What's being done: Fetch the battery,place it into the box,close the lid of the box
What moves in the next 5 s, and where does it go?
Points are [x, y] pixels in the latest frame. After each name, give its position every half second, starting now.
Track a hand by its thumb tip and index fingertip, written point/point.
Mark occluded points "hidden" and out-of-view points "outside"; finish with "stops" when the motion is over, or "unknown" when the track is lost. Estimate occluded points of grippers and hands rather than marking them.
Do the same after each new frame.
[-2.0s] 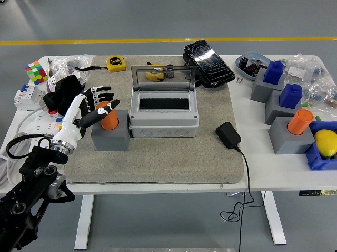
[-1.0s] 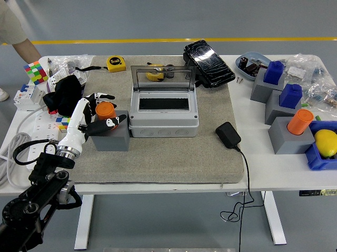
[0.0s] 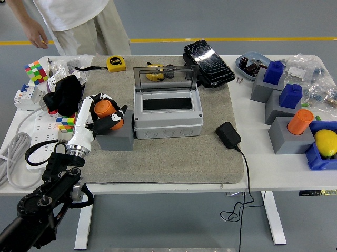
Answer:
orange cylindrical battery: [109, 114] [109, 102] [161, 92] [176, 97] [170, 91] [168, 103] [168, 103] [168, 103] [168, 103] [169, 104] [180, 104]
white and black robot hand: [126, 106]/[119, 109] [131, 96]/[122, 98] [177, 106]/[176, 92] [191, 116]/[193, 100] [182, 109]/[187, 90] [187, 109]/[197, 75] [200, 107]/[206, 76] [191, 110]/[192, 86] [165, 113]/[164, 91] [167, 122]/[166, 101] [198, 128]/[197, 106]
human hand on the left: [47, 43]/[46, 48] [61, 38]/[58, 41] [95, 29]/[93, 32] [86, 38]/[84, 42] [85, 44]/[82, 47] [86, 44]/[83, 48] [87, 45]/[84, 48] stops
human hand on the right: outside [165, 29]/[171, 37] [161, 66]/[166, 74] [154, 71]/[160, 82] stops

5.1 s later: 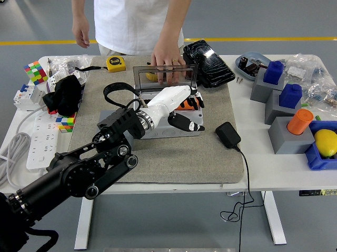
orange cylindrical battery: [182, 104] [173, 103] [166, 103] stops
transparent hinged box lid: [165, 77] [166, 78] [166, 78] [166, 78] [166, 80] [167, 84] [168, 93] [168, 100] stops
white and black robot hand: [204, 129]/[203, 107] [203, 114]/[201, 91] [189, 95]/[185, 71] [182, 85]/[178, 51] [177, 97]/[175, 67] [182, 107]/[180, 77] [187, 115]/[185, 87] [190, 119]/[188, 90] [186, 107]/[181, 79] [159, 79]/[147, 57] [130, 69]/[118, 54]
human hand on the left: [88, 44]/[86, 48] [88, 45]/[85, 48] [87, 45]/[85, 48] [87, 45]/[85, 48] [88, 46]/[86, 49] [89, 45]/[86, 49] [95, 35]/[93, 39] [95, 20]/[93, 23] [65, 9]/[63, 12] outside outside
human hand on the right: [153, 72]/[161, 83] [153, 72]/[161, 83] [153, 72]/[161, 83] [153, 72]/[161, 83] [153, 72]/[160, 83] [154, 71]/[160, 82] [155, 72]/[160, 81] [149, 66]/[156, 74] [129, 41]/[141, 46] outside outside

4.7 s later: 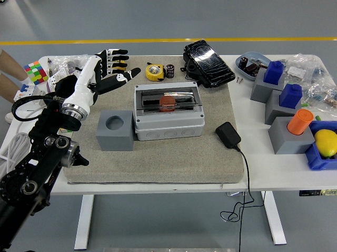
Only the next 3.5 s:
white and black robot hand: [140, 70]/[127, 52] [123, 68]/[112, 55] [121, 69]/[110, 57] [120, 71]/[110, 59] [119, 73]/[110, 61] [118, 77]/[108, 66] [116, 79]/[107, 68] [114, 78]/[107, 68]

